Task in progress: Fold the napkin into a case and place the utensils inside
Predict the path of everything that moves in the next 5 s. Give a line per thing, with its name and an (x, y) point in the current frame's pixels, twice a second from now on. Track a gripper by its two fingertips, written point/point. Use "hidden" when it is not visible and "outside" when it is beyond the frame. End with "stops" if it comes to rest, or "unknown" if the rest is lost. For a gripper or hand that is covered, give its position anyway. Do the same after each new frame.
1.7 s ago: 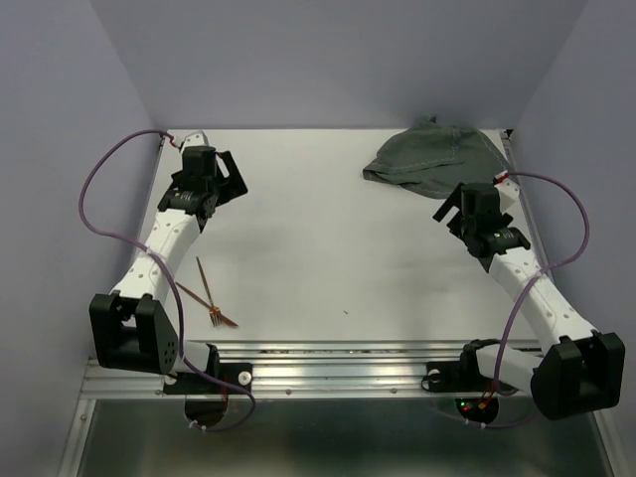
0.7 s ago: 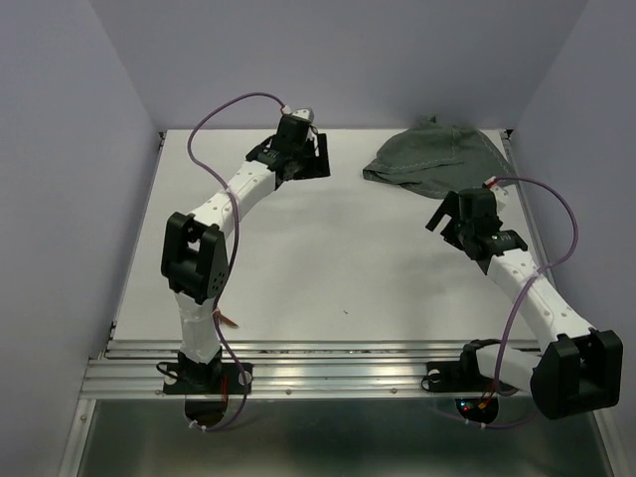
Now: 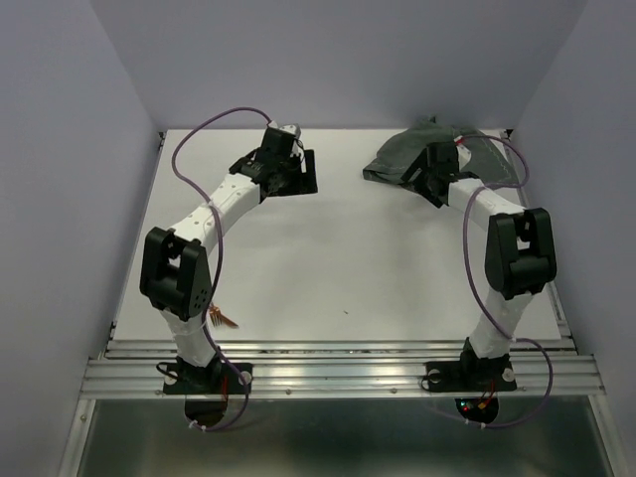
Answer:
dark green cloth napkin: (438, 160) (429, 180) (418, 202) (395, 236) (395, 236) (395, 236) (372, 218) (353, 136) (355, 188) (356, 207) (357, 207)
robot's left gripper: (290, 191)/(317, 189) (286, 197)/(314, 195) (288, 191)/(317, 191) (291, 215)/(319, 215) (290, 242)/(316, 243) (305, 244)/(305, 244) (302, 216)/(302, 216) (269, 86)/(269, 86) (274, 225)/(301, 222) (268, 214)/(289, 210) (259, 230)/(281, 221)
robot's right gripper: (408, 179)/(429, 195) (411, 186)/(411, 186) (370, 238)/(378, 243) (400, 219)/(419, 230) (401, 234)/(419, 240) (397, 229)/(416, 233) (398, 207)/(398, 207) (407, 56)/(407, 56) (409, 208)/(432, 215) (419, 228)/(444, 238) (415, 231)/(439, 242)

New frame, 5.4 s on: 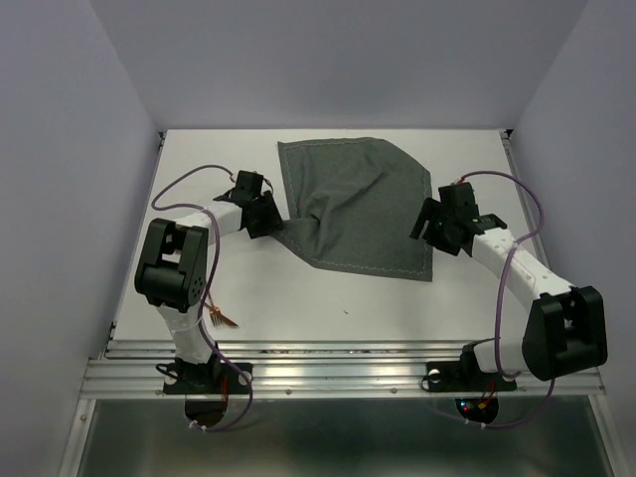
dark green cloth napkin: (357, 207) (356, 207) (351, 205) (351, 205) (349, 197) (344, 172) (342, 168) (344, 194) (342, 242) (346, 246) (343, 221)
robot's left gripper: (269, 232)/(282, 226) (272, 224)/(272, 224) (268, 221)/(268, 221) (268, 222)/(268, 222) (268, 223)/(268, 223) (258, 170)/(258, 170) (228, 104)/(228, 104) (177, 122)/(177, 122) (239, 136)/(239, 136) (267, 166)/(267, 166) (269, 143)/(269, 143)
robot's right gripper: (413, 235)/(437, 245) (411, 248)/(435, 262) (412, 278)/(430, 294) (404, 271)/(418, 284) (413, 272)/(413, 272) (429, 204)/(429, 204) (470, 114)/(470, 114) (533, 129)/(533, 129) (466, 154)/(466, 154) (426, 172)/(426, 172) (418, 144)/(418, 144)

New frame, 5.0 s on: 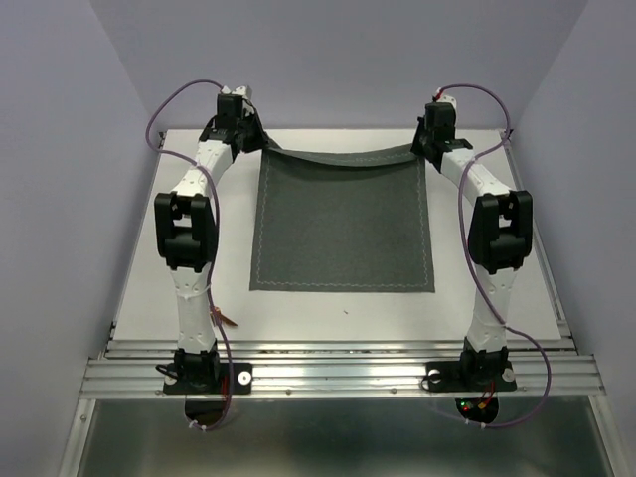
dark green cloth napkin: (343, 221) (342, 220) (341, 230) (341, 233) stops
robot's left gripper: (269, 143)/(269, 143) (269, 166)/(269, 166) (265, 212)/(265, 212) (260, 235)/(260, 235) (262, 243)/(262, 243) (262, 229)/(262, 229) (264, 250)/(264, 250) (264, 254)/(264, 254) (257, 262)/(273, 253) (247, 233)/(265, 224) (263, 232)/(274, 227)
robot's right gripper: (418, 144)/(418, 144) (416, 167)/(416, 167) (415, 215)/(415, 215) (417, 246)/(417, 246) (423, 253)/(423, 253) (431, 223)/(431, 223) (427, 256)/(427, 256) (426, 259)/(426, 259) (422, 256)/(433, 262) (428, 231)/(444, 240) (420, 244)/(425, 247)

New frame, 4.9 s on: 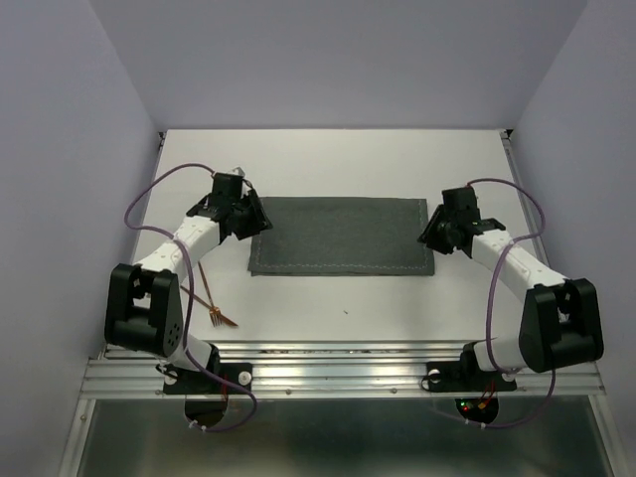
robot's left gripper: (260, 231)/(272, 226) (275, 244)/(285, 240) (301, 189)/(310, 186) (325, 199)/(332, 196) (323, 205)/(330, 202) (313, 203)/(320, 200) (302, 205)/(309, 203) (260, 208)/(267, 204) (258, 203)/(266, 198) (243, 205)/(260, 196) (247, 237)/(265, 230)
robot's right gripper: (421, 239)/(428, 243) (419, 258)/(423, 260) (395, 204)/(398, 206) (347, 198)/(350, 199) (352, 198)/(355, 200) (396, 203)/(399, 205) (411, 202)/(413, 203) (413, 203)/(415, 204) (417, 205)/(421, 207) (425, 219)/(434, 223) (426, 227)/(435, 231)

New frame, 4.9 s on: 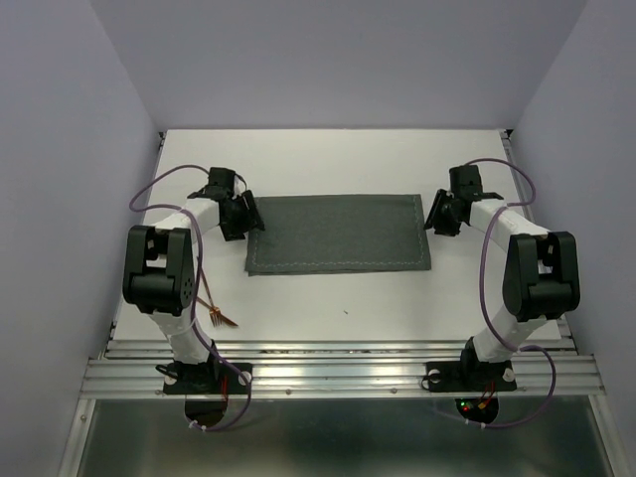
dark green cloth napkin: (338, 235) (338, 235) (336, 235) (333, 234) (342, 234) (352, 235) (358, 236) (361, 237) stops
robot's left gripper: (245, 236)/(264, 228) (251, 237)/(263, 233) (256, 234)/(256, 234) (256, 224)/(256, 224) (299, 208)/(299, 208) (343, 210)/(343, 210) (361, 212)/(361, 212) (371, 214)/(371, 214) (371, 216)/(371, 216) (377, 214)/(377, 214) (386, 219)/(386, 219)
robot's right gripper: (426, 227)/(435, 231) (427, 233)/(436, 237) (429, 238)/(438, 242) (411, 242)/(414, 244) (394, 244)/(397, 245) (394, 245)/(397, 246) (395, 246)/(397, 248) (408, 250)/(411, 251) (411, 247)/(414, 248) (406, 241)/(408, 243) (403, 242)/(406, 243)

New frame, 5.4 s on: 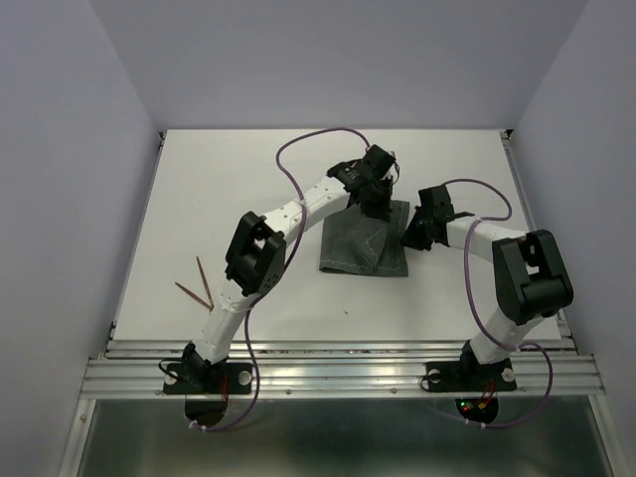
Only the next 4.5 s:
robot's left gripper: (390, 219)/(390, 219) (382, 222)/(399, 222) (347, 211)/(361, 211) (319, 246)/(330, 245) (321, 254)/(332, 253) (322, 256)/(332, 255) (321, 255)/(332, 254) (324, 257)/(334, 256) stops
robot's right gripper: (402, 241)/(404, 243) (408, 243)/(411, 245) (423, 240)/(429, 242) (373, 228)/(378, 229) (366, 219)/(370, 219) (385, 213)/(389, 213) (402, 196)/(405, 197) (399, 196)/(402, 197) (403, 209)/(406, 210) (409, 214)/(418, 216)

